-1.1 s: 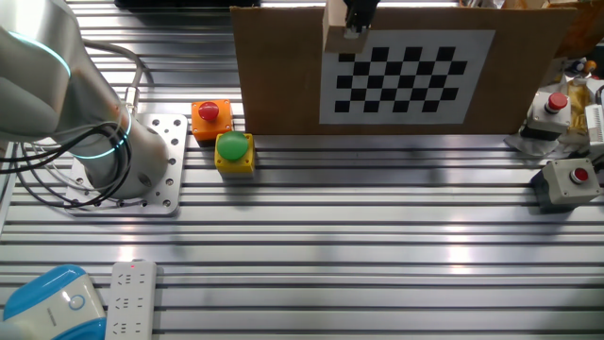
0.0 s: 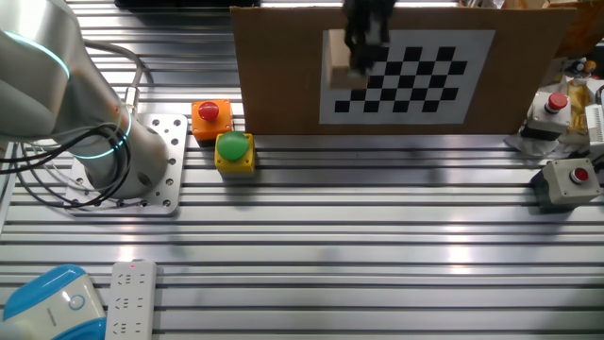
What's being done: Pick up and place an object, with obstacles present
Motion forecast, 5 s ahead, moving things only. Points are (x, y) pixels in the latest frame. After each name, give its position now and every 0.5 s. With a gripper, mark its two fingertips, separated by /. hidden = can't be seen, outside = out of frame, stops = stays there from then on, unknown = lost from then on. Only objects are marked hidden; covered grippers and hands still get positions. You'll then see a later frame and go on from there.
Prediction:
wooden block: (347, 59) (357, 91) (362, 112) (365, 129) (366, 140) (367, 150) (366, 154) (363, 158) (361, 159) (361, 159) (364, 163)
gripper: (351, 42)/(354, 74) (360, 72)/(364, 104) (365, 94)/(370, 125) (371, 115)/(375, 145) (373, 124)/(377, 154) (372, 133)/(376, 162) (370, 138)/(374, 166) (369, 140)/(372, 169) stops

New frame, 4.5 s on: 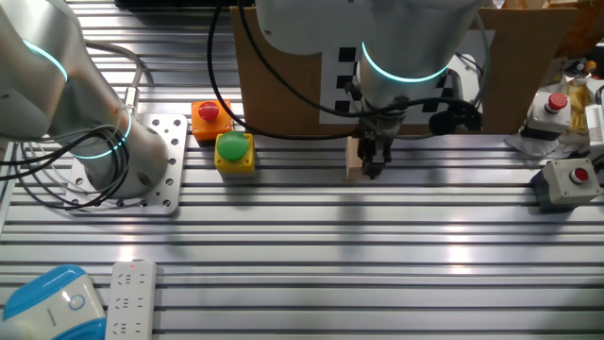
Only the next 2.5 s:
wooden block: (361, 159) (364, 163) (368, 167) (372, 169) (375, 170) (377, 171)

